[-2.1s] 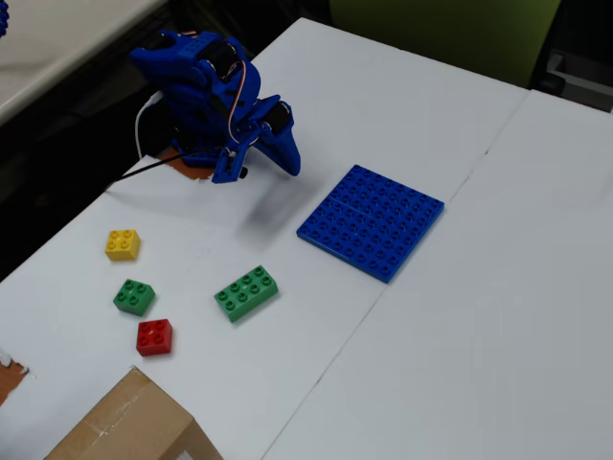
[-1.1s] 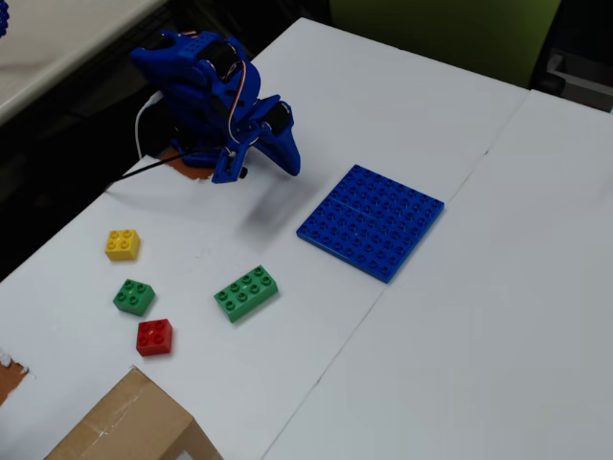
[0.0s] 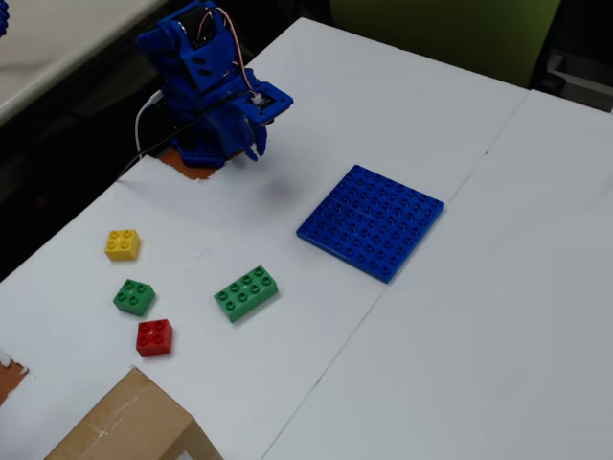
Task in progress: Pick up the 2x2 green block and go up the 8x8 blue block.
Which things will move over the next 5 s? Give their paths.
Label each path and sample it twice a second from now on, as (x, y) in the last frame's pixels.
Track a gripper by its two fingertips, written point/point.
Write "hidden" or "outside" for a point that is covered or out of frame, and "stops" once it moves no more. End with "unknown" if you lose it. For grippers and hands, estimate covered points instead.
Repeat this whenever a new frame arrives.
green 2x2 block: (134, 297) (134, 297) (134, 297) (134, 297) (134, 297) (134, 297) (136, 295) (139, 291) (143, 287) (202, 245) (275, 193)
blue robot gripper: (256, 160)/(262, 154) (204, 208)/(215, 185) (153, 256)/(169, 216) (113, 298)/(133, 244) (117, 309)/(137, 256) (121, 309)/(140, 260) (125, 309)/(142, 265) (129, 305)/(145, 270) (134, 302)/(148, 275) (194, 260)/(209, 235) (269, 209)/(284, 185)

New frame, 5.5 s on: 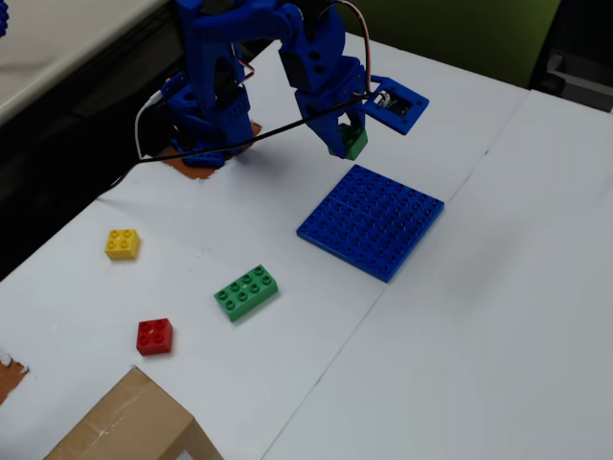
green 2x2 block: (348, 141) (355, 155) (358, 163) (360, 165) stops
blue robot gripper: (343, 157)/(359, 134) (350, 171)/(365, 147) (354, 179)/(369, 155) (356, 181)/(371, 157) stops

